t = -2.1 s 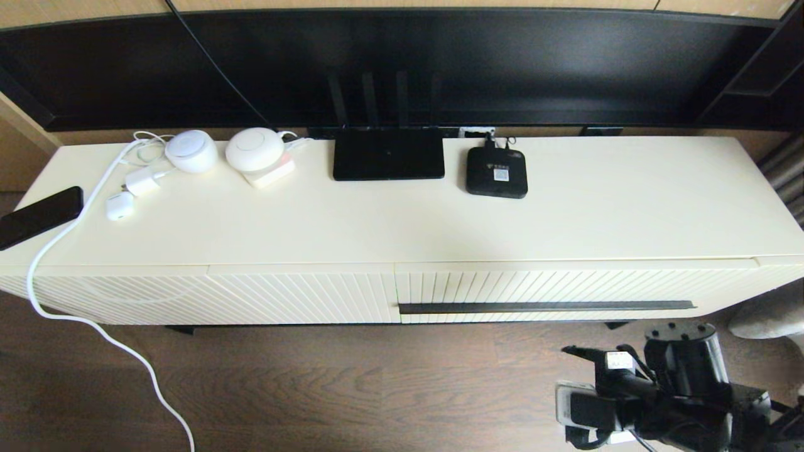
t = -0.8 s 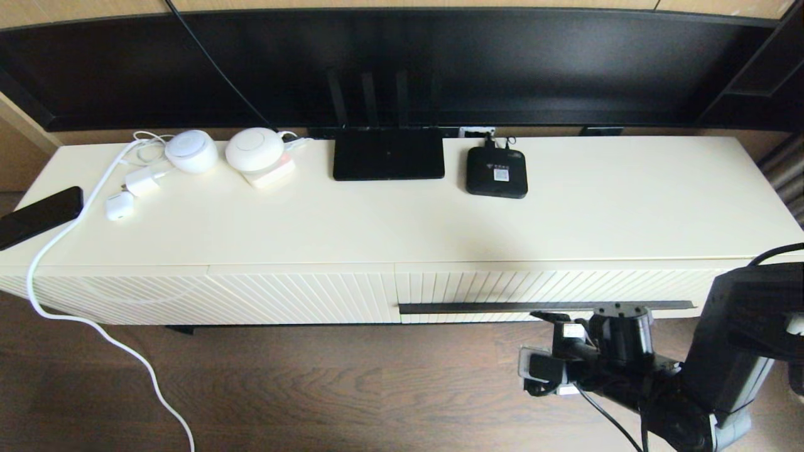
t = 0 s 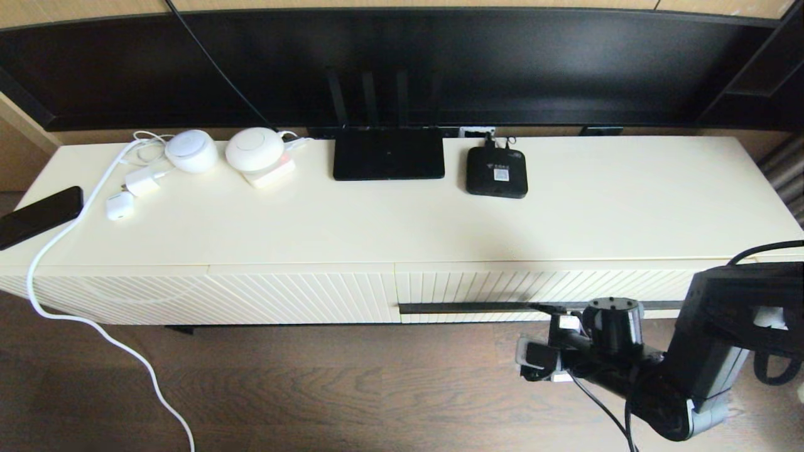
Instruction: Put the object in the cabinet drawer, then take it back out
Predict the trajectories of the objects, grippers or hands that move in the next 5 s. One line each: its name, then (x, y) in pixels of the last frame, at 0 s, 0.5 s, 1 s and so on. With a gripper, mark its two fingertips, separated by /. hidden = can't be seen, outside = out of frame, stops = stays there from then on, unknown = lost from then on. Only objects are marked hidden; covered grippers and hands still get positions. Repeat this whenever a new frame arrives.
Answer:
robot's right gripper: (522, 358)/(529, 307) (519, 358)/(526, 307) (526, 379)/(530, 325) (541, 411)/(541, 351) (554, 400)/(556, 345) (612, 384)/(613, 381) (689, 394)/(690, 393) (645, 325)/(647, 325) (609, 297)/(610, 297) (580, 282)/(581, 281) (569, 280)/(570, 280)

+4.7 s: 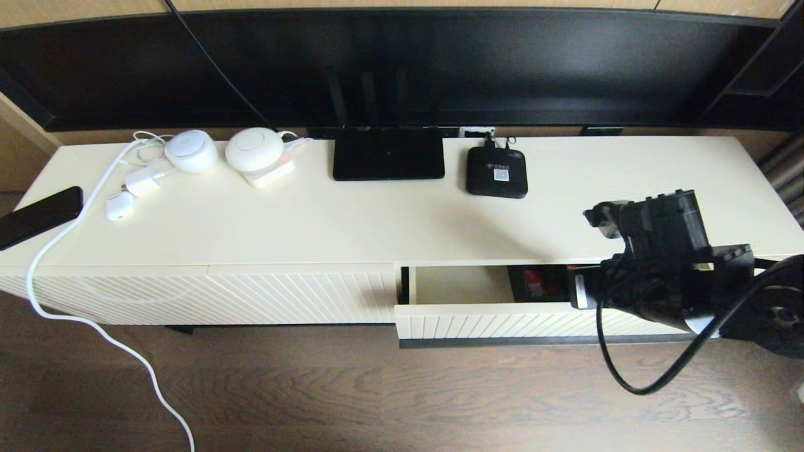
cream drawer with black handle: (578, 303) (578, 303) (578, 304) (579, 308) (581, 318) (583, 328) (585, 342) (587, 352) stops
black organizer box with sachets: (563, 271) (563, 271) (563, 273) (565, 279) (568, 295) (571, 309) (576, 331) (579, 346) stops
robot's right gripper: (576, 277)/(578, 277) (568, 279)/(569, 279) (568, 281)/(570, 281) (585, 310)/(587, 310) (593, 328)/(594, 328) (606, 359)/(608, 359) (621, 398)/(622, 398) (621, 424)/(623, 424) (622, 398)/(624, 398) (626, 372)/(647, 375) (593, 365)/(645, 377)

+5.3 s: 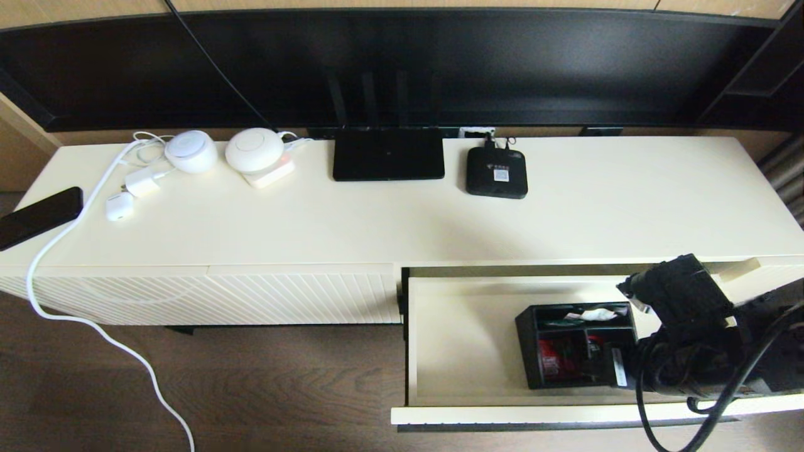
black organizer box with sachets: (579, 344) (579, 344) (579, 344) (579, 344) (579, 344) (578, 344) (579, 346) (584, 342) (592, 335) (606, 338) (623, 346)
robot's right gripper: (583, 370)/(643, 377) (565, 366)/(627, 364) (554, 370)/(617, 366) (550, 370)/(611, 367) (551, 374)/(612, 371) (566, 371)/(595, 370) (581, 372)/(583, 372) (585, 370)/(587, 370) (592, 362)/(595, 362) (607, 362)/(609, 362) (625, 373)/(627, 373)

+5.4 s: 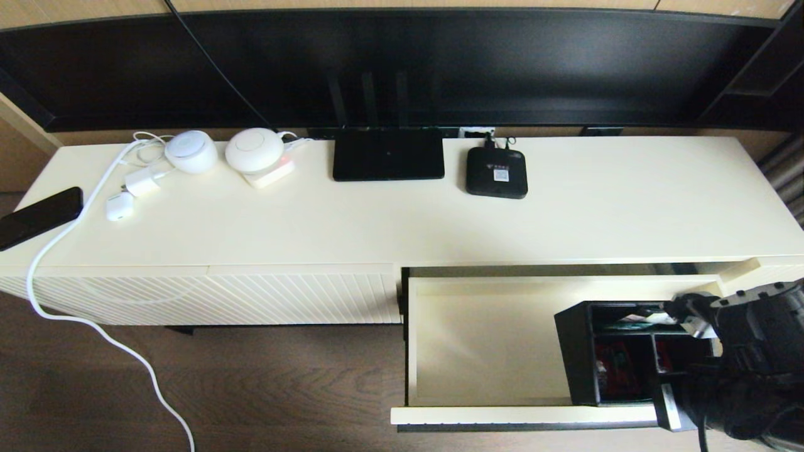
black organizer box with sachets: (637, 353) (654, 343) (673, 324) (685, 279) (655, 218) (620, 198) (611, 196) stops
robot's right gripper: (644, 386)/(647, 386) (658, 374)/(661, 374) (688, 361)/(691, 360) (696, 314)/(699, 314) (657, 246)/(660, 246) (614, 217)/(617, 217) (609, 214)/(612, 214) (614, 214)/(617, 214) (599, 208)/(642, 209) (608, 200)/(673, 194) (660, 269)/(688, 256)

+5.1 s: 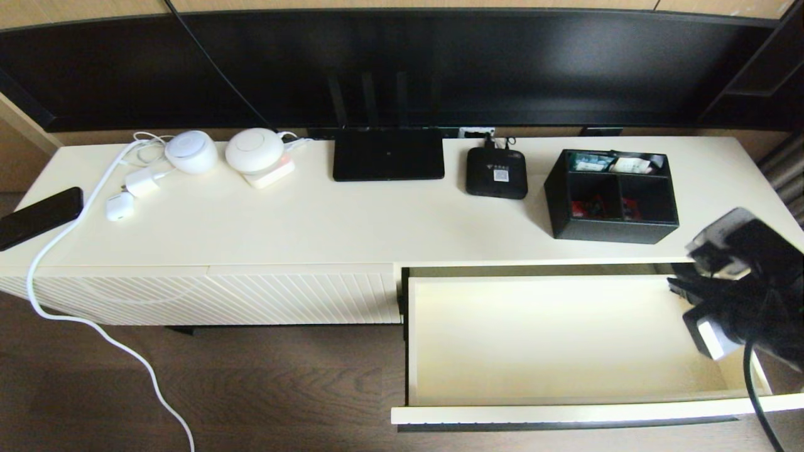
cream drawer with black handle: (587, 350) (587, 350) (587, 350) (586, 346) (584, 333) (580, 312) (576, 299) (573, 293) stops
robot's right gripper: (665, 282)/(677, 275) (632, 416)/(633, 415) outside (597, 438)/(597, 437) (577, 395)/(578, 394) (568, 337)/(569, 336) (559, 309)/(560, 308) (550, 299)/(551, 299) (542, 287)/(543, 287) (556, 294)/(557, 293) (617, 285)/(619, 284)

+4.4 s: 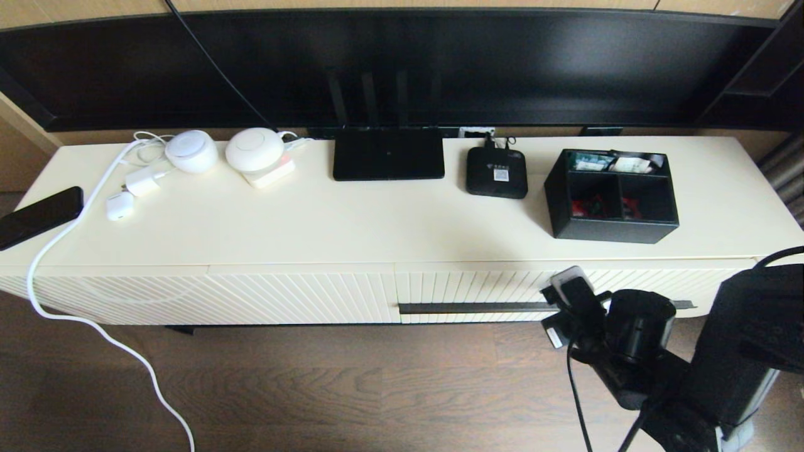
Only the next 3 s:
robot's right gripper: (551, 291)/(552, 290) (599, 289)/(601, 288) (730, 276)/(732, 275) outside outside outside outside

